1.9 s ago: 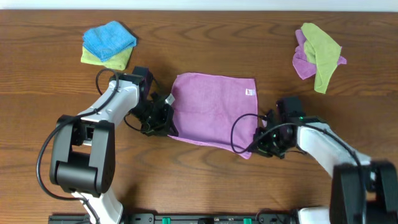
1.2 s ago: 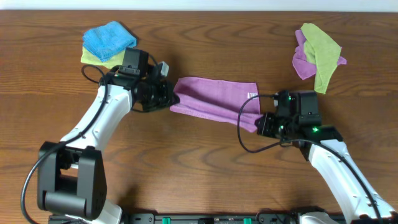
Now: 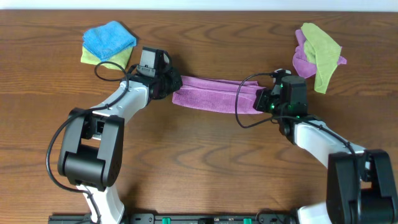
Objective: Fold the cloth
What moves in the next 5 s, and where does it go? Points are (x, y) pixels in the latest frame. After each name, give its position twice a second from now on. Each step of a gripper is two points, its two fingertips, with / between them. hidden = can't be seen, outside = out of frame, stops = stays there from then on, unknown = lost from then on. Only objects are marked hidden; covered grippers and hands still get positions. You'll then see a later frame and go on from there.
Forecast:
purple cloth with white tag: (216, 95) (216, 95) (216, 95) (216, 95) (216, 95) (217, 94) (217, 94) (217, 94) (215, 92) (204, 87) (198, 89)
robot's left gripper: (181, 81)/(181, 81) (179, 81)/(179, 81) (166, 82)/(179, 76) (172, 71)/(173, 71) (188, 86)/(188, 86) (190, 91)/(190, 91) (190, 92)/(190, 92) (189, 93)/(190, 93) (189, 93)/(190, 93) (189, 93)/(190, 92) (187, 85)/(187, 85)
robot's right gripper: (258, 92)/(258, 92) (256, 92)/(257, 93) (251, 89)/(268, 92) (257, 92)/(276, 106) (258, 105)/(273, 122) (250, 100)/(262, 117) (237, 90)/(247, 100) (245, 95)/(245, 95) (240, 88)/(240, 88) (213, 74)/(213, 74) (197, 84)/(197, 84)

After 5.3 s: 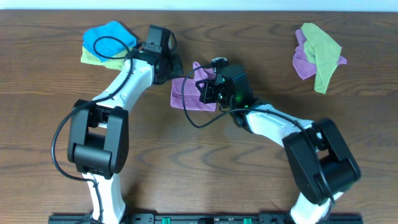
purple cloth with white tag: (195, 91) (192, 91) (190, 92) (189, 92) (190, 92) (190, 92) (190, 92) (193, 92) (188, 79) (158, 53) (119, 26)
robot's left gripper: (177, 71)/(177, 71) (160, 62)/(160, 62) (146, 56)/(147, 55) (138, 57)/(149, 53) (121, 65)/(143, 51) (135, 84)/(154, 69) (160, 101)/(177, 87) (175, 104)/(190, 90) (186, 96)/(186, 96) (136, 27)/(136, 27) (111, 20)/(112, 20)
robot's right gripper: (197, 84)/(197, 84) (186, 88)/(186, 88) (170, 98)/(179, 96) (164, 94)/(175, 91) (212, 78)/(236, 76) (280, 114)/(308, 113) (281, 131)/(307, 134) stops

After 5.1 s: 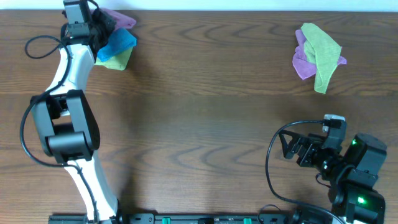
purple cloth with white tag: (114, 22) (115, 31) (113, 35) (112, 36) stops
robot's left gripper: (111, 22)/(111, 22) (113, 41)/(113, 40) (108, 49)/(108, 48) (101, 54)/(105, 50) (84, 58)/(102, 39) (72, 44)/(92, 24) (85, 53)/(106, 35) (83, 85)/(109, 70) (91, 137)/(119, 126) (93, 162)/(123, 154) (94, 164)/(125, 159)

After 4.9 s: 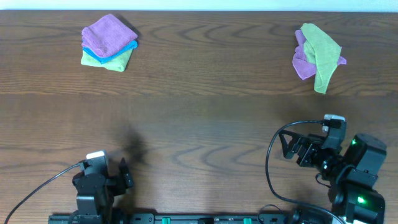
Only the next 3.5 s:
robot's right gripper: (281, 131)/(306, 135) (281, 131)/(306, 135) (282, 131)/(308, 136) (279, 148)/(312, 144) (270, 156)/(301, 149) (274, 153)/(306, 151) stops

